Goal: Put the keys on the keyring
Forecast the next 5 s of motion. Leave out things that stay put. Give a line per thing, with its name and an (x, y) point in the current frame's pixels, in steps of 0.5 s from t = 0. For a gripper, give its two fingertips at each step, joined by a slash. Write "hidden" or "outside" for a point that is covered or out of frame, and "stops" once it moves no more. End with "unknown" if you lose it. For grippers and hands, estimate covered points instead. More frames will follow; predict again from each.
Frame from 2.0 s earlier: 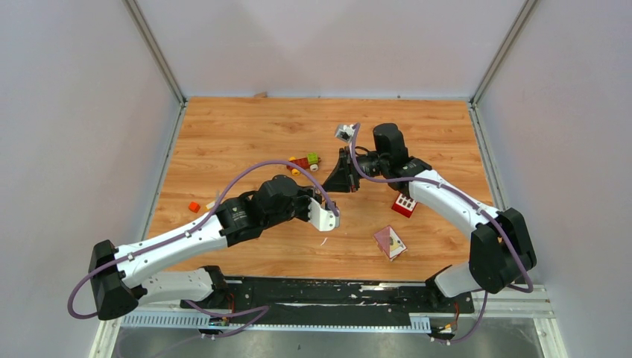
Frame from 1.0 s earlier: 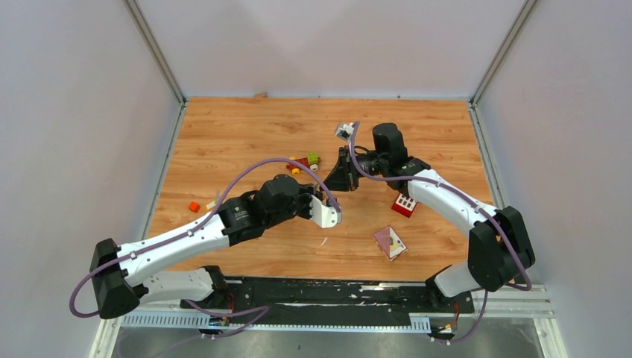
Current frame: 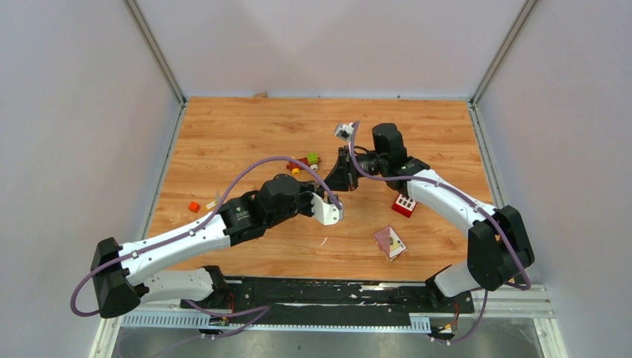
gold keyring: (321, 191) hidden hidden (329, 184) (332, 174) (338, 176) (334, 178) hidden hidden hidden hidden
robot's left gripper: (316, 183)/(316, 183) (317, 187)/(317, 187) (314, 173)/(316, 188) (303, 161)/(309, 188) (317, 164)/(323, 187) (335, 176)/(333, 196) (335, 184)/(330, 199) (337, 179)/(335, 186) (332, 178)/(330, 192) (332, 174)/(331, 187) (333, 177)/(333, 182)
robot's right gripper: (318, 188)/(319, 187) (321, 192)/(321, 191) (321, 193)/(321, 192) (330, 174)/(330, 174) (336, 167)/(337, 166) (340, 168)/(340, 168) (335, 172)/(336, 173) stops

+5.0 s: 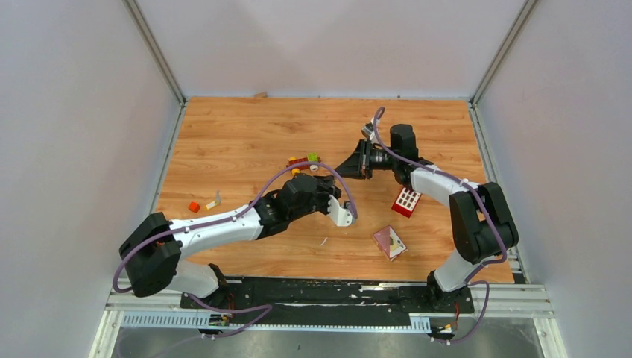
gold keyring: hidden hidden (325, 173) (329, 177) (335, 189) stops
key with blue tag: hidden hidden hidden (325, 185) (331, 197) (332, 201) (332, 201) (335, 203) (330, 198) (330, 202) (334, 203)
robot's left gripper: (333, 177)/(332, 181) (332, 178)/(332, 178) (318, 174)/(318, 174) (326, 177)/(326, 177) (331, 189)/(331, 189) (332, 192)/(332, 192) (328, 184)/(330, 200) (325, 176)/(326, 195) (333, 185)/(334, 190) (331, 190)/(331, 190) (330, 191)/(330, 191)
robot's right gripper: (333, 171)/(333, 172) (334, 171)/(335, 172) (337, 168)/(341, 175) (351, 164)/(355, 162) (341, 199)/(340, 182) (335, 197)/(335, 192) (336, 193)/(336, 192) (335, 191)/(335, 190) (334, 190)/(334, 188) (334, 195)/(335, 183) (334, 198)/(334, 188)

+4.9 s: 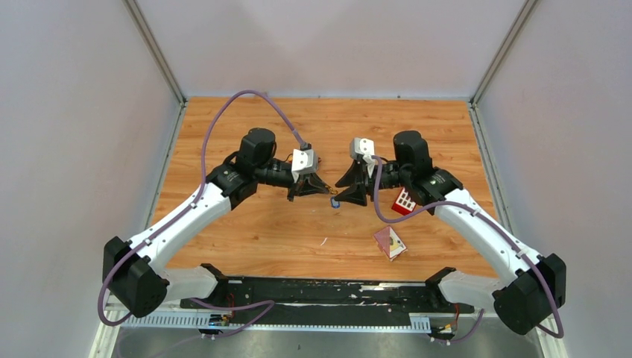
gold keyring: (333, 190) (330, 189) (323, 178) (323, 178) (323, 180) (324, 179) (324, 179) (269, 174) (215, 190) (201, 201) (203, 202)
key with blue tag: (335, 203) (332, 201) (326, 190) (326, 192) (324, 195) (325, 192) (327, 192) (270, 185) (219, 200) (213, 201) (212, 199)
robot's left gripper: (330, 191)/(330, 191) (328, 190)/(328, 190) (322, 176)/(323, 184) (324, 176)/(324, 177) (323, 176)/(323, 180) (322, 176)/(323, 179) (323, 177)/(323, 178) (277, 162)/(277, 162) (212, 187)/(212, 187) (204, 197)/(204, 197) (207, 198)/(207, 198)
robot's right gripper: (334, 198)/(334, 186) (330, 193)/(330, 192) (325, 183)/(325, 182) (324, 182)/(324, 181) (324, 184)/(324, 183) (325, 183)/(325, 182) (325, 184)/(325, 180) (330, 191)/(335, 174) stops

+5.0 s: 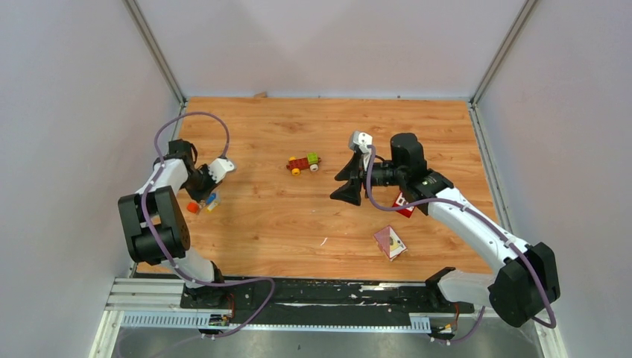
gold keyring: (203, 202) (208, 201) (227, 203) (262, 203) (287, 188) (303, 188) (311, 197) (312, 202) (313, 203) (314, 199) (308, 194)
key with blue tag: (211, 199) (206, 205) (219, 206) (253, 207) (284, 196) (299, 197) (307, 206) (308, 216) (308, 215) (310, 210) (304, 204)
key with yellow tag: (213, 204) (213, 204) (233, 207) (269, 214) (288, 221) stops
robot's left gripper: (208, 198)/(208, 198) (215, 197)/(215, 197) (231, 203)/(231, 203) (277, 212)/(277, 212) (301, 196)/(301, 196) (305, 189)/(305, 189) (313, 199)/(313, 199) (314, 202)/(314, 202) (314, 199)/(314, 199) (314, 196)/(314, 196) (308, 194)/(308, 194)
robot's right gripper: (330, 195)/(334, 178) (331, 194)/(334, 178) (331, 193)/(335, 177) (346, 184)/(351, 168) (360, 177)/(368, 161) (333, 191)/(335, 173) (318, 208)/(316, 191) (315, 204)/(314, 199) (315, 201)/(315, 200) (315, 199)/(315, 198) (320, 205)/(320, 187)

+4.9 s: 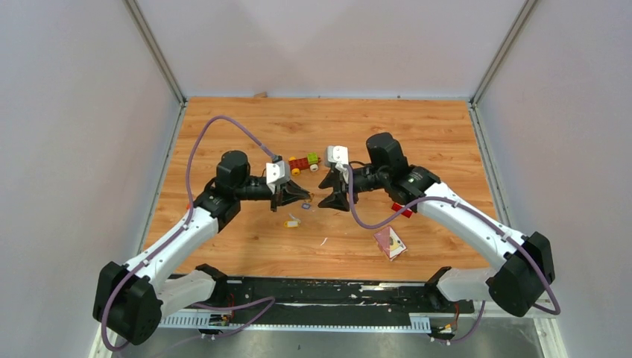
gold keyring: (311, 197) (284, 175) (258, 171) (247, 170) (248, 171) (249, 172) (250, 176) (252, 178) stops
key with blue tag: (306, 207) (285, 184) (257, 183) (251, 184) (251, 185) (251, 185) (252, 189) (253, 192) stops
robot's left gripper: (310, 195)/(310, 195) (284, 170)/(284, 170) (250, 165)/(250, 165) (247, 167)/(247, 167) (249, 167)/(249, 167) (250, 167)/(250, 167) (251, 171)/(251, 171) (254, 175)/(254, 175) stops
robot's right gripper: (318, 204)/(318, 188) (320, 206)/(321, 189) (305, 224)/(303, 213) (299, 227)/(296, 219) (302, 229)/(298, 221) (301, 229)/(298, 223) (298, 226)/(298, 225) (313, 225)/(312, 224) (311, 237)/(308, 227) (304, 234)/(301, 226) (304, 234)/(302, 227)

